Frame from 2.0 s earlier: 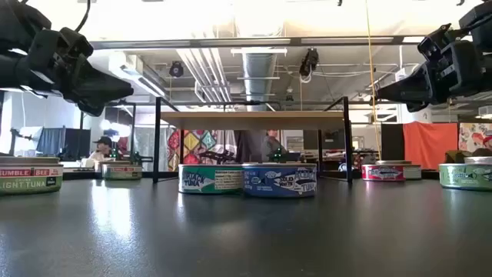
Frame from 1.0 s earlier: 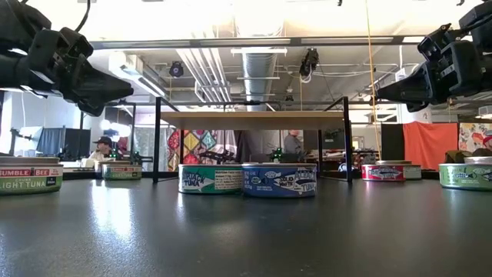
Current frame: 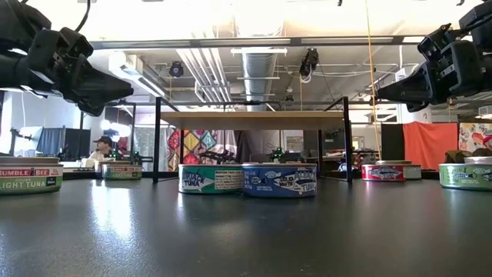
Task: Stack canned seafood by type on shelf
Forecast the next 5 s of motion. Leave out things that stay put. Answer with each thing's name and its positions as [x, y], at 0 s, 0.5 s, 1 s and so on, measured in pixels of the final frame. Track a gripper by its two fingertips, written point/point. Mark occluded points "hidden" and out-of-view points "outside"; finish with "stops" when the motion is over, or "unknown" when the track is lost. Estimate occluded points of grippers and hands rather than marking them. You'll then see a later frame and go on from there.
left gripper: [133, 91]/[131, 86] [133, 91]/[131, 86] [134, 89]/[131, 85] [139, 80]/[138, 80] [122, 54]/[134, 64] [96, 24]/[122, 44] [117, 59]/[137, 82] [148, 104]/[156, 119] [169, 136]/[166, 138] [191, 146]/[185, 145] [202, 153]/[196, 153]
right gripper: [377, 93]/[376, 96] [377, 93]/[376, 96] [377, 93]/[376, 96] [377, 93]/[376, 96] [377, 93]/[376, 96] [377, 93]/[376, 96] [377, 93]/[376, 96] [377, 93]/[376, 96] [377, 93]/[376, 96] [376, 88]/[375, 91] [374, 78]/[373, 81]

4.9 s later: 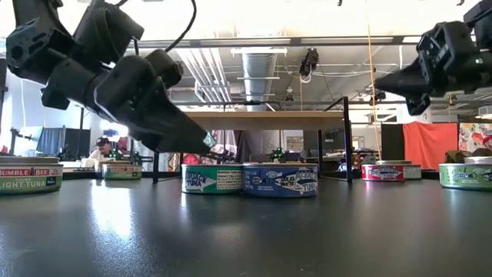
teal skipjack tuna can: [215, 178] [215, 178] [231, 179] [276, 181] [280, 182] [285, 182] [284, 180] [285, 181] [287, 183] stops
blue albacore tuna can: [281, 180] [281, 180] [301, 181] [364, 182] [369, 182] [376, 182] [384, 183] [398, 183] [415, 183] [408, 182] [363, 179]
left gripper: [209, 149]/[202, 149] [175, 170]/[174, 168] [211, 178]/[204, 171] [244, 195]/[239, 177] [256, 195]/[250, 178] [261, 199]/[254, 180] [264, 189]/[254, 173] [257, 184]/[250, 170] [241, 184]/[244, 170] [233, 182]/[241, 169] [234, 179]/[241, 168]
right gripper: [375, 82]/[374, 85] [367, 59]/[367, 62] [351, 96]/[350, 100] [341, 146]/[337, 145] [320, 163]/[315, 162] [322, 171]/[316, 168] [296, 168]/[290, 165] [318, 169]/[307, 166] [372, 173]/[353, 169] [388, 166]/[367, 161] [348, 141]/[335, 137]

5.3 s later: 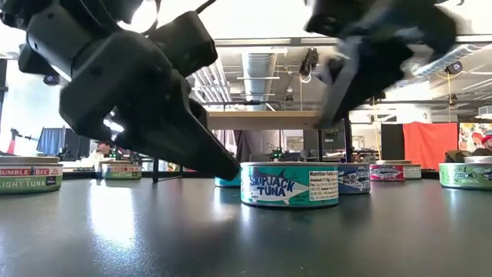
teal skipjack tuna can: [289, 184] [291, 185] [272, 183] [267, 183] [262, 183] [256, 179] [258, 182] [258, 179] [258, 176] [252, 162] [244, 112]
left gripper: [234, 177]/[241, 168] [246, 185]/[254, 167] [239, 189]/[245, 168] [231, 194]/[237, 173] [224, 199]/[229, 177] [244, 185]/[242, 165] [253, 189]/[248, 169] [257, 184]/[249, 168] [261, 179]/[250, 166] [260, 163]/[246, 157] [254, 108]/[236, 115]
right gripper: [324, 127]/[315, 123] [371, 199]/[354, 191] [323, 196]/[314, 179] [317, 194]/[309, 177] [312, 192]/[303, 175] [301, 188]/[293, 173] [304, 189]/[294, 174] [302, 189]/[293, 174] [300, 189]/[291, 174] [295, 171]/[288, 159] [286, 101]/[282, 97]

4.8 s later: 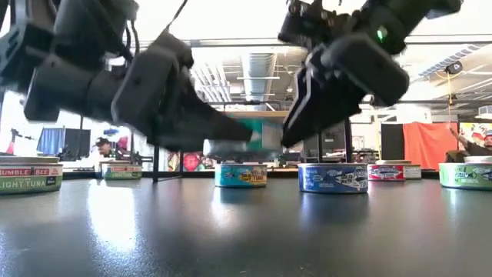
teal skipjack tuna can: [243, 139] [244, 72] [260, 88] [253, 99] [248, 104] [244, 103] [246, 104] [263, 107] [270, 108] [303, 108] [307, 108]
left gripper: [251, 135]/[237, 139] [259, 68]/[234, 78] [275, 87]/[249, 92] [267, 100]/[241, 103] [260, 106]/[236, 108] [256, 105]/[231, 107] [253, 101]/[230, 104] [250, 82]/[232, 88] [241, 55]/[230, 63] [243, 63]/[232, 73] [262, 81]/[248, 89]
right gripper: [286, 145]/[281, 138] [286, 36]/[284, 35] [248, 58]/[245, 59] [242, 84]/[239, 84] [240, 98]/[237, 96] [242, 98]/[239, 96] [247, 98]/[244, 97] [260, 96]/[258, 95] [263, 101]/[261, 99] [300, 102]/[297, 101] [304, 104]/[301, 103]

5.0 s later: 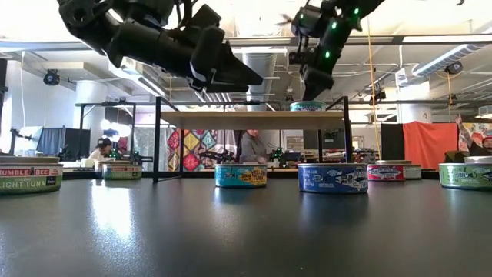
teal skipjack tuna can: [307, 108] [305, 108] [303, 109] [301, 110] stops
left gripper: [262, 81]/[248, 89] [261, 83]/[247, 91] [259, 84]/[245, 92] [258, 86]/[243, 93] [258, 86]/[243, 93] [256, 92]/[241, 98] [257, 90]/[241, 97] [255, 78]/[241, 87] [253, 61]/[243, 79] [228, 12]/[236, 52] [112, 0]/[157, 54]
right gripper: [304, 104]/[301, 103] [306, 104]/[303, 103] [308, 103]/[305, 103] [310, 103]/[307, 102] [305, 105]/[302, 104] [302, 108]/[299, 106] [304, 108]/[301, 106] [301, 98]/[298, 96] [306, 79]/[300, 77] [342, 69]/[337, 66] [360, 85]/[354, 82]

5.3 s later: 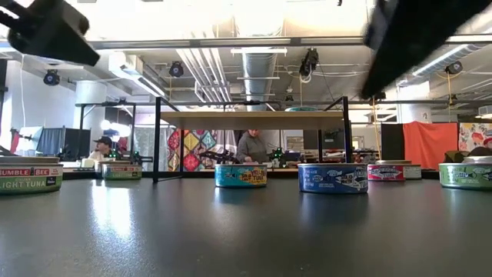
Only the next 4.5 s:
right gripper: [366, 99]/[360, 95] [330, 88]/[324, 84] [294, 78]/[287, 73] [258, 68]/[251, 62] [255, 69]/[249, 64] [263, 58]/[256, 51] [286, 42]/[278, 34] [288, 52]/[281, 44] [308, 49]/[300, 41] [339, 38]/[329, 28]

